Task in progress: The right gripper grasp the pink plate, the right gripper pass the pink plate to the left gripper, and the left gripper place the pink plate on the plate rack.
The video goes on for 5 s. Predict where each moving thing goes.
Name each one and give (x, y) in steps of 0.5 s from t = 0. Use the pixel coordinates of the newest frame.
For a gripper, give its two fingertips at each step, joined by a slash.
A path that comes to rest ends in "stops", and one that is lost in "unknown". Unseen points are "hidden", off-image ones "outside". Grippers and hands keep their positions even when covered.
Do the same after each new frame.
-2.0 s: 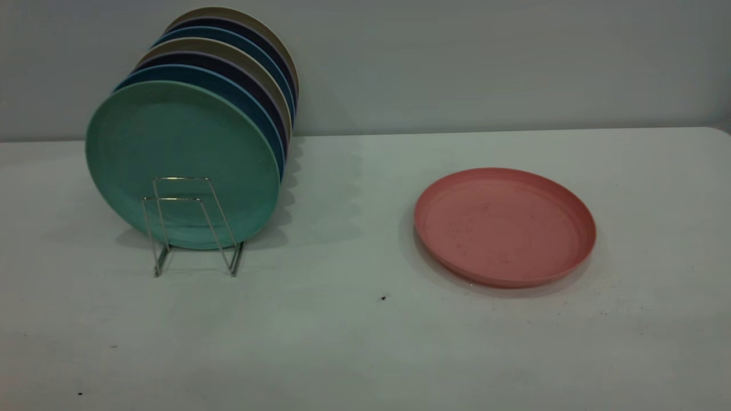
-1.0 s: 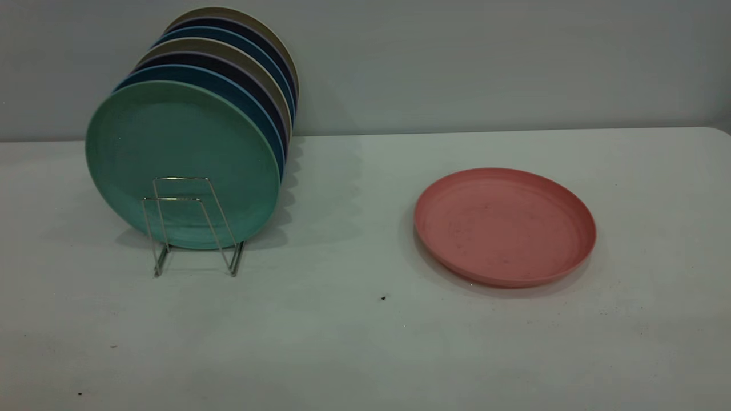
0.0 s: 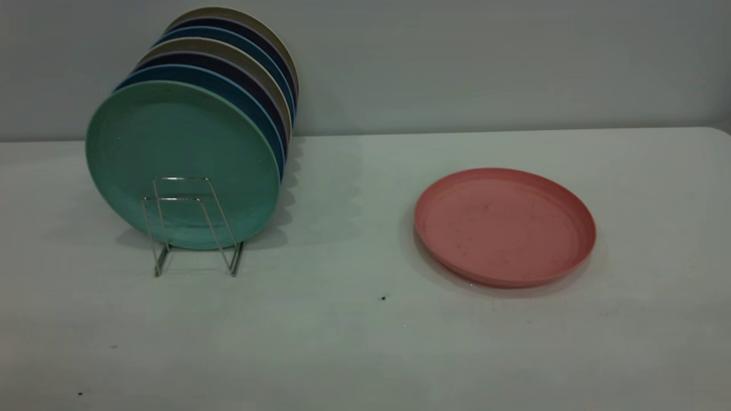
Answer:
pink plate: (505, 226) (505, 226) (505, 226) (505, 226) (505, 226) (504, 226) (483, 224) (452, 203) (436, 208) (429, 207) (414, 196)
robot's left gripper: outside outside outside (218, 125)/(260, 124) (282, 163)/(323, 165) (285, 160)/(325, 161) (286, 157)/(327, 158) (315, 172)/(357, 165) (351, 191)/(387, 181) (368, 183)/(374, 181) (367, 174)/(374, 174)
robot's right gripper: outside outside (713, 132)/outside (611, 167)/(648, 177) (604, 218)/(633, 234) (573, 237)/(597, 256) (554, 247)/(558, 251) (528, 210)/(529, 211) (516, 208)/(516, 209) (507, 211)/(508, 212) (523, 83)/(538, 103)

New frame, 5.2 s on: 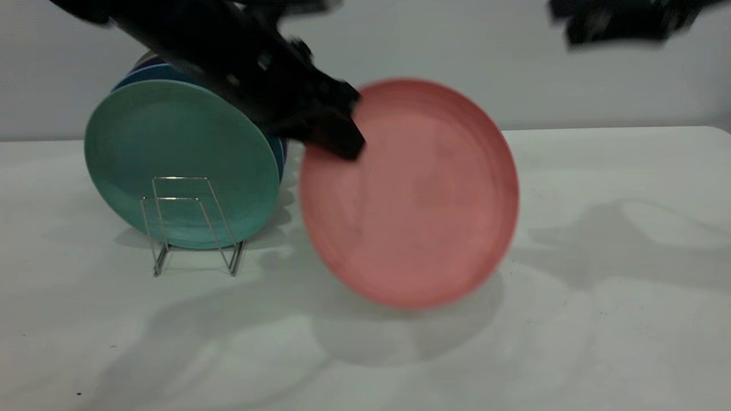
pink plate: (409, 193) (264, 130) (161, 87) (130, 75) (119, 76) (114, 88) (118, 98) (128, 119) (142, 148) (156, 168) (164, 177)
robot's left gripper: (350, 144)/(356, 145) (220, 29)/(223, 34) (132, 6)/(131, 14) outside outside/(115, 7) (106, 5)/(104, 13) (115, 23)/(113, 31) (124, 45)/(122, 52) (138, 81)/(136, 88) (153, 104)/(152, 110) (155, 104)/(153, 117)
robot's right gripper: outside/(571, 25) outside outside outside outside outside outside outside outside stops

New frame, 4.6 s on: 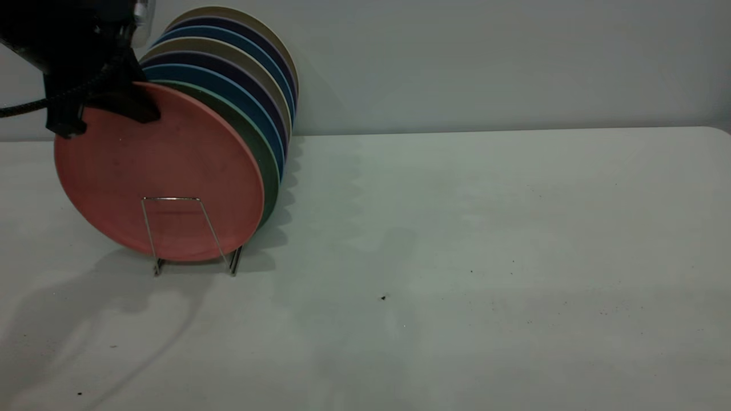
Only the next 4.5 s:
pink plate: (159, 171) (165, 178) (170, 184) stops
robot's left gripper: (153, 105)/(152, 112) (155, 102)/(153, 119) (156, 99)/(152, 123) (139, 54)/(138, 79) outside outside outside outside outside outside

